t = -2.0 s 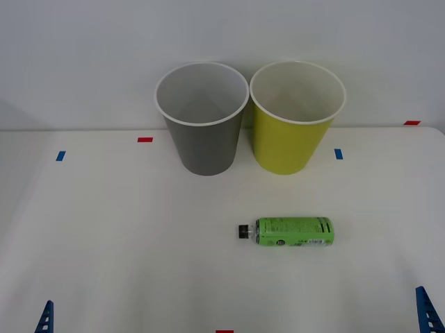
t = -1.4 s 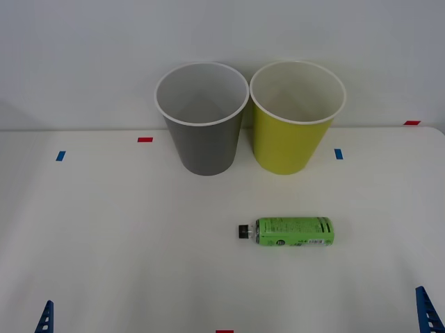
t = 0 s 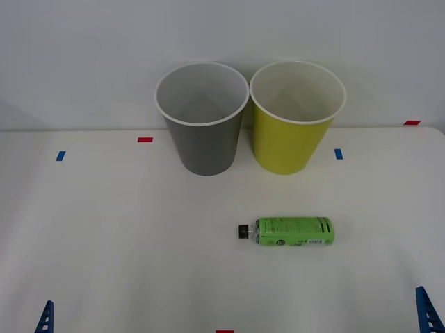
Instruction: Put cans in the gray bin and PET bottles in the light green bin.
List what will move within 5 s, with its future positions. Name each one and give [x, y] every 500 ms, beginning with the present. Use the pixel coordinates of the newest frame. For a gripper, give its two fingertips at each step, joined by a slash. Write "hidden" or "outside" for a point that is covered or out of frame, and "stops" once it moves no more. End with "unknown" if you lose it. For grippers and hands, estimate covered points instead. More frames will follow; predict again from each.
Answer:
robot's right gripper: [421, 291]/outside [421, 291]/outside [411, 297]/outside [403, 277]/outside [388, 251]/[436, 268] [385, 239]/[425, 258] [374, 228]/[404, 256] [368, 219]/[389, 260] [353, 212]/[359, 261] [340, 216]/[340, 266] [316, 215]/[315, 263]

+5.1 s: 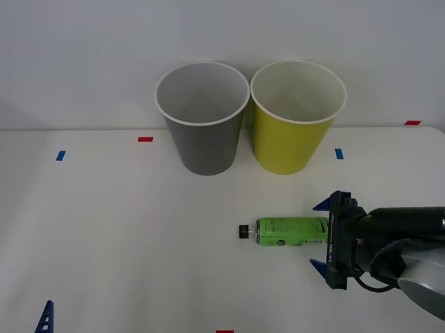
green-labelled PET bottle: [287, 232] [287, 232] [287, 232] [287, 231] [287, 229] [287, 231] [289, 234] [297, 236] [313, 232] [333, 213] [355, 190]
robot's right gripper: [312, 214]/[309, 261] [308, 207]/[305, 251] [304, 209]/[302, 252] [305, 215]/[304, 259] [299, 216]/[298, 258] [302, 226]/[303, 250] [302, 235]/[303, 246] [311, 232]/[313, 242] [317, 216]/[322, 225] [336, 191]/[345, 197] [355, 158]/[367, 161]

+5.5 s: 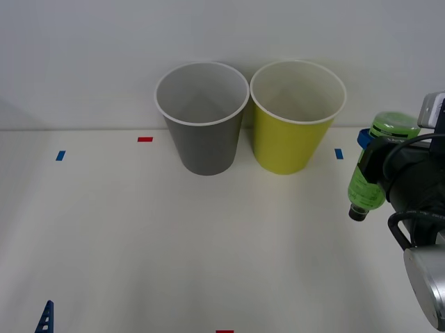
green-labelled PET bottle: [378, 165] [378, 121] [362, 62] [340, 20] [342, 8] [336, 6] [331, 9] [320, 37] [300, 121] [297, 133] [300, 132]
robot's right gripper: [370, 135]/[383, 137] [374, 95]/[388, 98] [359, 20]/[374, 23] outside outside outside outside outside outside outside outside

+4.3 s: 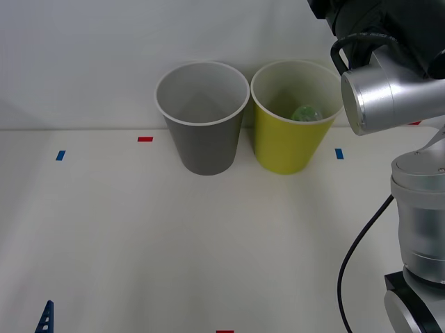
robot's right gripper: outside outside [337, 5]/[408, 7] [360, 71]/[430, 68] [369, 124]/[440, 115] [375, 150]/outside [378, 171]/outside [386, 226]/outside [408, 272]/outside [410, 293]/outside [411, 297]/outside

